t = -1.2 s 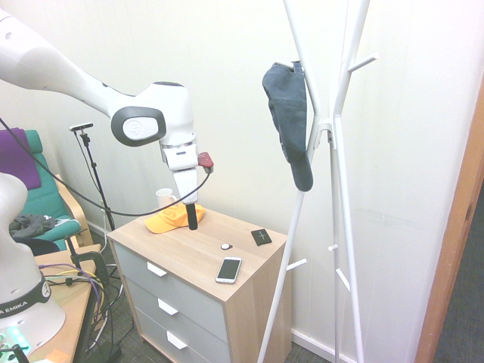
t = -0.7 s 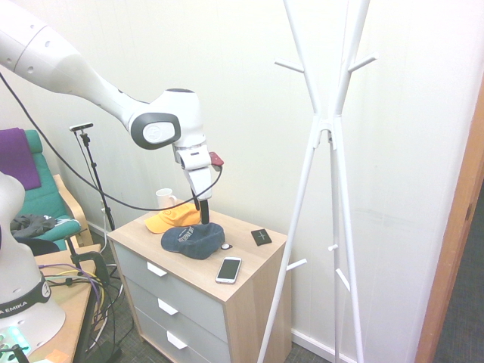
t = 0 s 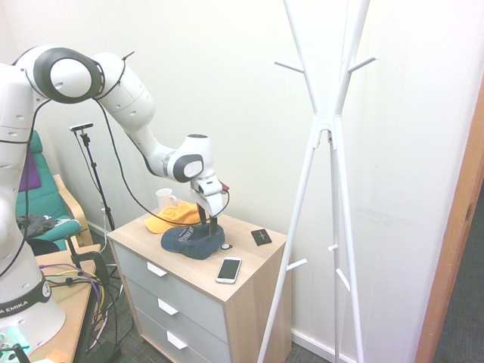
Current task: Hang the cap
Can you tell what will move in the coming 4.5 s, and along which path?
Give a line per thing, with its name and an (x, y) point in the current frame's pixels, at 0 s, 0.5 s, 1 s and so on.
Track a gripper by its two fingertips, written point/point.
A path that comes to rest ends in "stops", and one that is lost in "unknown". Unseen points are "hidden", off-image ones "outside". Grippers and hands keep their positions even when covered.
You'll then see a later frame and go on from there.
dark blue baseball cap: (194, 240) (194, 240) (194, 240) (194, 241) (198, 236) (213, 211) (243, 141) (256, 76) (267, 96) (278, 116)
gripper: (213, 234)/(204, 225) (221, 241)/(211, 232) (219, 239)/(210, 232) (211, 239)/(208, 236) (209, 238)/(209, 238) (214, 193)/(214, 193) (240, 96)/(240, 96) (250, 24)/(250, 24) (272, 66)/(272, 66) (269, 78)/(269, 78)

